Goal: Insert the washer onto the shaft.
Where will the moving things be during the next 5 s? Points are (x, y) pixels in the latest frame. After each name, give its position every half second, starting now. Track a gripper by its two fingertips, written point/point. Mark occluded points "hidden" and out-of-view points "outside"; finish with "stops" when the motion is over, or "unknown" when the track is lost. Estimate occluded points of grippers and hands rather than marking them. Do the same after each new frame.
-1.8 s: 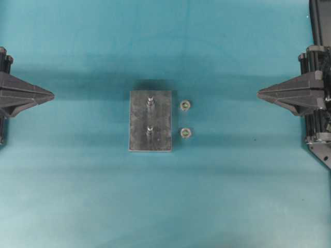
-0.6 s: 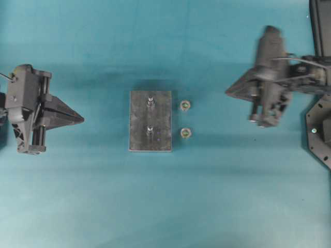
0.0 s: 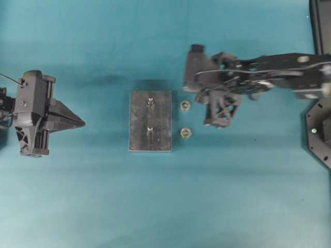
metal washer: (185, 105) (185, 105) (185, 105) (185, 105) (186, 107) (174, 101) (155, 96) (152, 97) (152, 99) (151, 98) (151, 102)
robot's right gripper: (199, 100)/(199, 96) (185, 113)/(188, 88) (186, 116)/(188, 92) (183, 115)/(185, 92) (186, 109)/(187, 99) (178, 103)/(179, 92) (154, 99)/(154, 87) (152, 101)/(152, 89) (151, 101)/(152, 89) (151, 106)/(152, 85) (150, 110)/(151, 82)

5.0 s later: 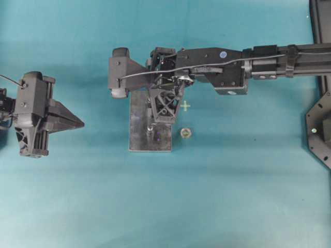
metal washer: (186, 133) (186, 133) (186, 133) (186, 133) (186, 135) (186, 133) (169, 128) (153, 124) (150, 125) (149, 128) (150, 130)
robot's right gripper: (150, 109)/(151, 81) (178, 125)/(179, 98) (184, 141)/(186, 116) (185, 144)/(187, 120) (186, 141)/(187, 127) (188, 132)/(190, 122) (167, 128)/(168, 116) (152, 127)/(153, 116) (151, 132)/(152, 121) (150, 132)/(151, 121) (148, 142)/(151, 115)

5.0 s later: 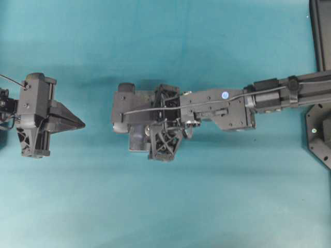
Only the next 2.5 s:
robot's right gripper: (148, 142)/(151, 115) (147, 139)/(150, 116) (150, 147)/(152, 125) (154, 129)/(157, 104) (170, 128)/(171, 108) (187, 126)/(189, 112)

